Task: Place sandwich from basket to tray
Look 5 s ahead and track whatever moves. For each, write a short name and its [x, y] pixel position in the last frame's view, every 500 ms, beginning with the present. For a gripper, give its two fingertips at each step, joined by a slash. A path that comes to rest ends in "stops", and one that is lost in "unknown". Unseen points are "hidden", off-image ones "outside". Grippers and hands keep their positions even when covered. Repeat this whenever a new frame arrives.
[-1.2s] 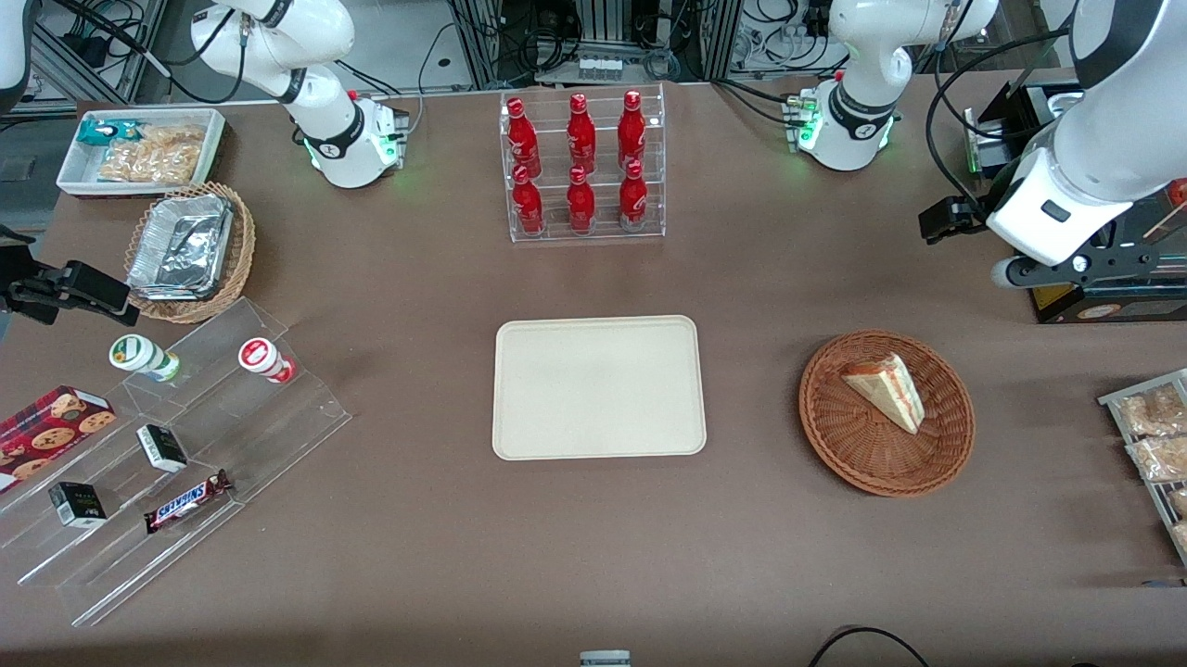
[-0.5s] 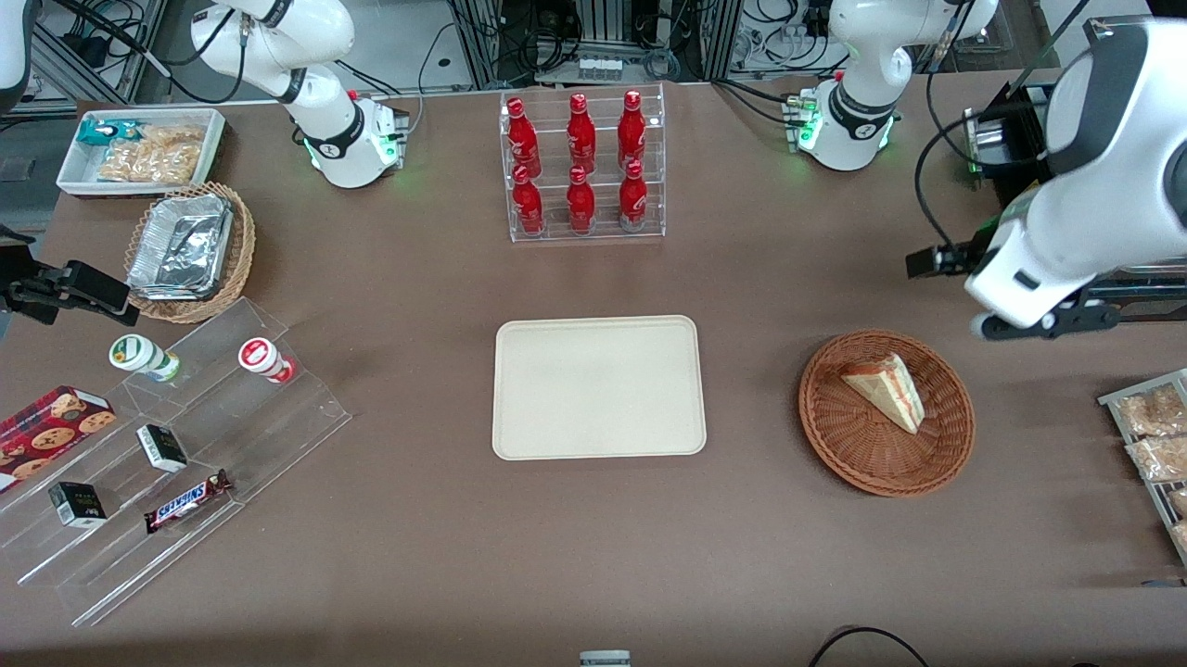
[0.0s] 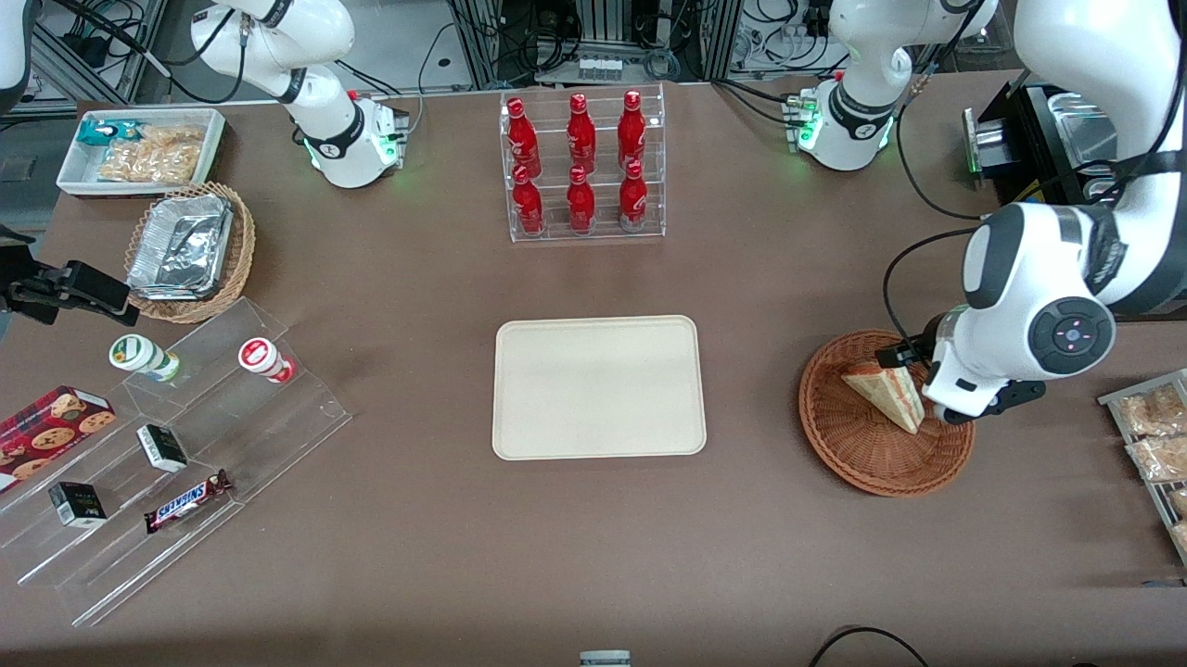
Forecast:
wrapped triangular sandwich: [887, 391] [887, 391] [887, 391] [870, 390] [776, 375] [678, 380] [636, 392] [615, 388] [602, 380] stops
gripper: [888, 352]/[944, 332] [877, 381]/[917, 351] [871, 393]/[900, 365] [878, 383]/[888, 374] [761, 347]/[772, 342] [654, 352]/[664, 348] [630, 380]/[639, 377] [590, 359]/[602, 357] [590, 356]/[603, 355] [596, 363]/[623, 361] [595, 374]/[647, 368]

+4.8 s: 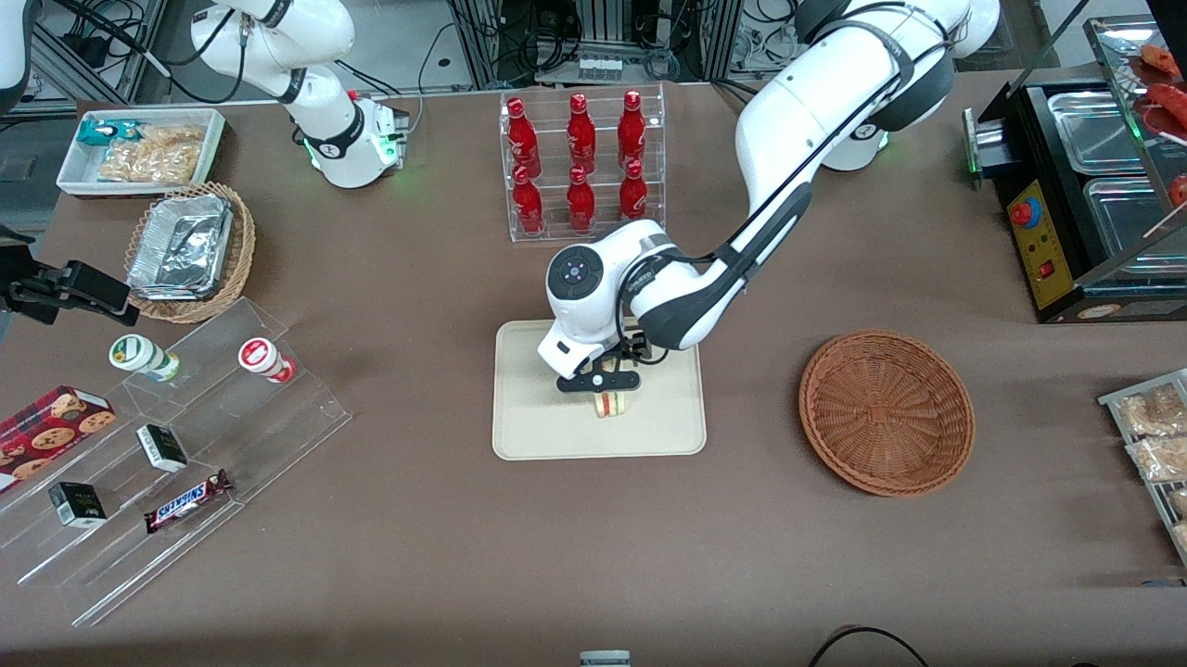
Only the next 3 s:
gripper: [585, 365]/[633, 362] [679, 371]/[738, 361] [827, 348]/[892, 328] [926, 304]/[1000, 293] [968, 264]/[1043, 260] [923, 237]/[1000, 238] [928, 214]/[1008, 212]

